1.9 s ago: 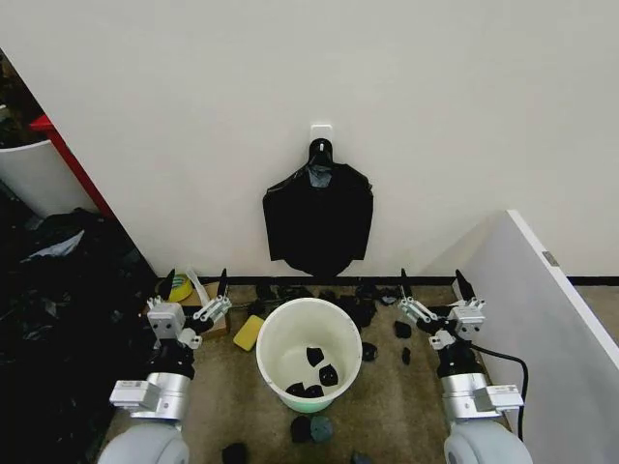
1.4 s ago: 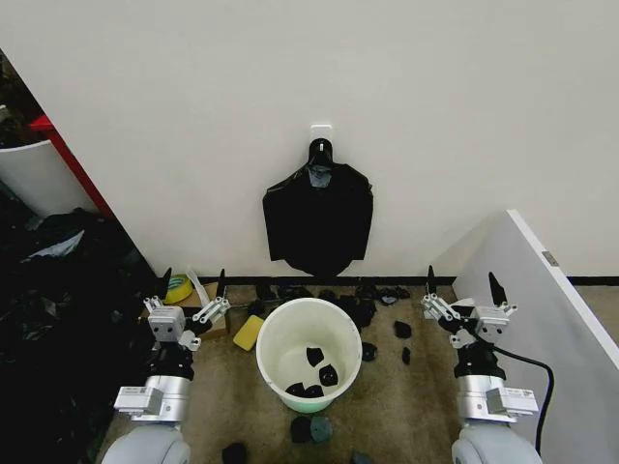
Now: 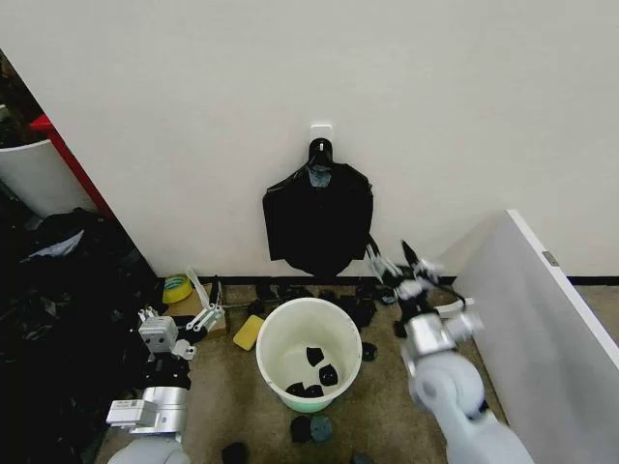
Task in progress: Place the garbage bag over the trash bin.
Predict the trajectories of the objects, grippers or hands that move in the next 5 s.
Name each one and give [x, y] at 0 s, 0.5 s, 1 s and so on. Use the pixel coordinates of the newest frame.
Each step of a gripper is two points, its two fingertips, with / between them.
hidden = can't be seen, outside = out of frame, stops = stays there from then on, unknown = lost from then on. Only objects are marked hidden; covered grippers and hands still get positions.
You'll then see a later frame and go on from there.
black garbage bag: [318, 218] [318, 218] [318, 218] [318, 218] [318, 218] [319, 219] [316, 223] [311, 230] [307, 234] [311, 228] [315, 222]
robot's left gripper: [166, 282]/[214, 279] [159, 286]/[209, 281] stops
robot's right gripper: [399, 240]/[370, 234] [343, 201]/[326, 189] [327, 186]/[314, 170] [325, 179]/[314, 164] [322, 169]/[318, 164] [321, 175]/[321, 175] [312, 232]/[312, 232] [302, 279]/[301, 279] [305, 309]/[304, 309] [309, 317]/[309, 317] [326, 307]/[320, 320]

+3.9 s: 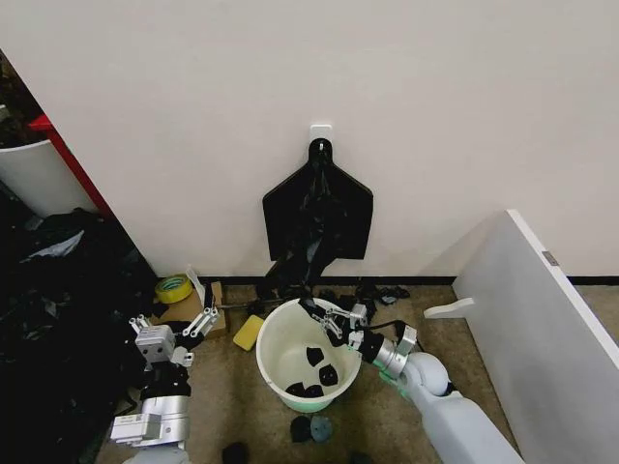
black garbage bag: [307, 235] [310, 229] [314, 224] [314, 221] [313, 221] [311, 221] [312, 221] [321, 223] [322, 226] [314, 230] [306, 233]
robot's left gripper: [155, 287]/[207, 282] [154, 287]/[206, 282] [154, 287]/[207, 282] [158, 288]/[209, 284] [154, 292]/[206, 286] [155, 294]/[206, 288] [155, 294]/[206, 288] [155, 293]/[206, 287] [155, 291]/[206, 286] [193, 243]/[238, 256] [221, 214]/[253, 245]
robot's right gripper: [303, 306]/[303, 306] [308, 323]/[308, 323] [321, 301]/[316, 310] [349, 265]/[324, 283] [326, 245]/[298, 271] [319, 241]/[307, 257] [321, 238]/[307, 260] [331, 238]/[324, 249] [333, 243]/[333, 243] [308, 226]/[308, 226] [300, 230]/[300, 230]

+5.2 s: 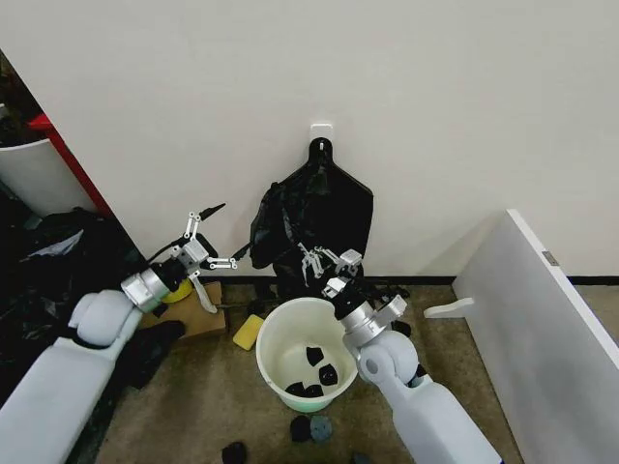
black garbage bag: [303, 235] [302, 238] [301, 240] [302, 241] [299, 243] [295, 246] [301, 267] [306, 293] [309, 310] [311, 327] [314, 344]
robot's left gripper: [224, 206]/[251, 241] [245, 208]/[259, 245] [251, 211]/[261, 234] [256, 216]/[257, 218] [246, 220]/[246, 220] [231, 251]/[232, 251] [240, 242]/[240, 243] [251, 262]/[251, 262] [260, 301]/[260, 301] [275, 320]/[275, 320] [277, 342]/[277, 342]
robot's right gripper: [293, 232]/[293, 232] [284, 234]/[284, 234] [280, 234]/[280, 234] [283, 238]/[283, 239] [304, 251]/[304, 251] [325, 283]/[325, 282] [349, 263]/[349, 263] [345, 276]/[345, 276] [355, 294]/[355, 294] [352, 326]/[352, 326] [354, 353]/[354, 353]

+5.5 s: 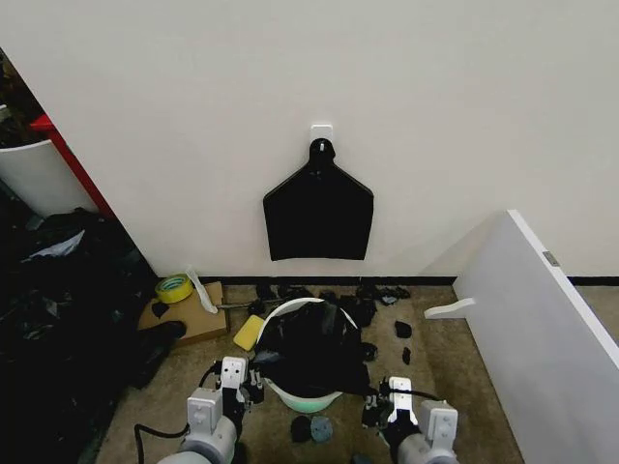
black garbage bag: [310, 353] [309, 365] [309, 379] stops
robot's left gripper: [259, 358]/[259, 358] [254, 385]/[254, 385] [253, 390]/[253, 390] [254, 392]/[255, 392] [257, 392]/[258, 392] [239, 396]/[261, 396] [219, 408]/[262, 409] [219, 405]/[265, 407] [221, 351]/[268, 352] [190, 304]/[234, 294] [170, 305]/[212, 289]
robot's right gripper: [362, 387]/[362, 387] [360, 405]/[360, 405] [362, 400]/[362, 400] [363, 392]/[363, 392] [362, 395]/[362, 395] [374, 395]/[353, 399] [382, 391]/[341, 401] [375, 377]/[334, 389] [366, 305]/[326, 320] [337, 284]/[313, 306] [336, 290]/[322, 310]

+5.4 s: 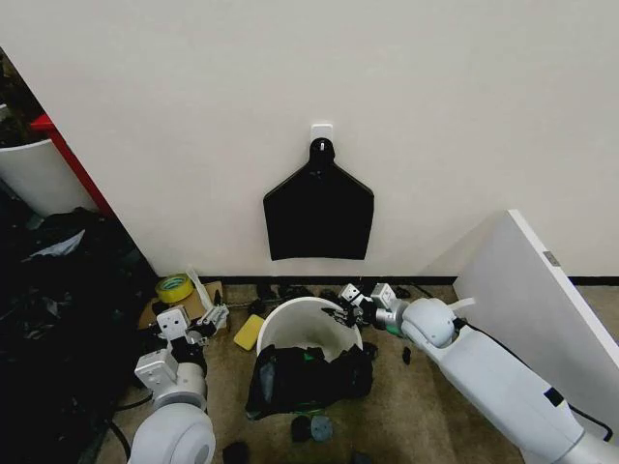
black garbage bag: [308, 380] [304, 356] [302, 336] [305, 330] [306, 326] [306, 325] [307, 325] [312, 326] [317, 325] stops
white and green trash bin: [309, 353] [321, 340] [331, 331] [334, 331] stops
robot's left gripper: [175, 308]/[216, 292] [173, 311]/[214, 295] [179, 311]/[220, 296] [173, 313]/[214, 297] [175, 315]/[215, 300] [167, 326]/[208, 310] [175, 328]/[215, 312] [237, 320]/[271, 309] [258, 320]/[290, 314] [285, 317]/[318, 315] [289, 320]/[313, 320]
robot's right gripper: [330, 300]/[324, 309] [350, 317]/[350, 318] [374, 328]/[374, 327] [381, 341]/[377, 338] [369, 296]/[347, 291] [322, 307]/[290, 316] [318, 311]/[306, 315] [329, 308]/[329, 308] [340, 304]/[340, 304] [347, 301]/[347, 301] [349, 302]/[349, 302]

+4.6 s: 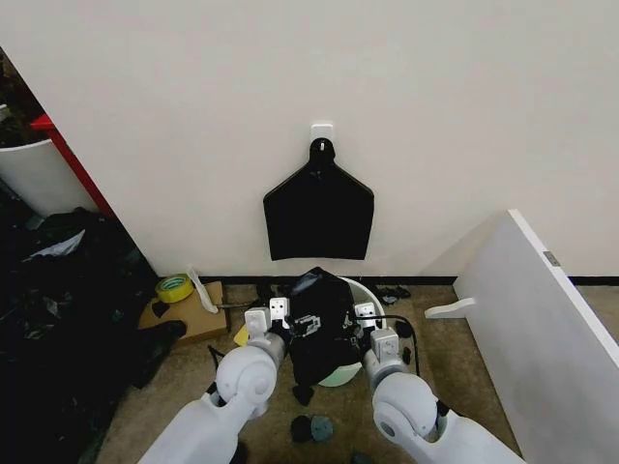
black garbage bag: [321, 324] [321, 324] [322, 327] [312, 324] [309, 329] [306, 335] [303, 340] [304, 341] [304, 336] [306, 329] [312, 317]
white and green trash bin: [337, 331] [337, 331] [334, 335] [316, 334] [313, 338] [311, 341] [309, 345] [309, 348] [307, 350] [307, 348] [311, 334]
robot's left gripper: [286, 316]/[319, 314] [290, 321]/[311, 321] [293, 326]/[296, 327] [272, 319]/[273, 319] [269, 316]/[270, 316] [265, 321]/[266, 321] [265, 322]/[266, 322] [265, 324]/[266, 324] [264, 327]/[265, 327] [262, 307]/[262, 308] [272, 290]/[273, 290]
robot's right gripper: [347, 302]/[347, 302] [348, 302]/[348, 302] [348, 303]/[348, 303] [357, 301]/[357, 301] [348, 305]/[340, 307] [348, 289]/[325, 310] [341, 284]/[325, 306] [325, 294]/[321, 299] [331, 293]/[331, 293] [349, 291]/[349, 292] [340, 295]/[340, 295]

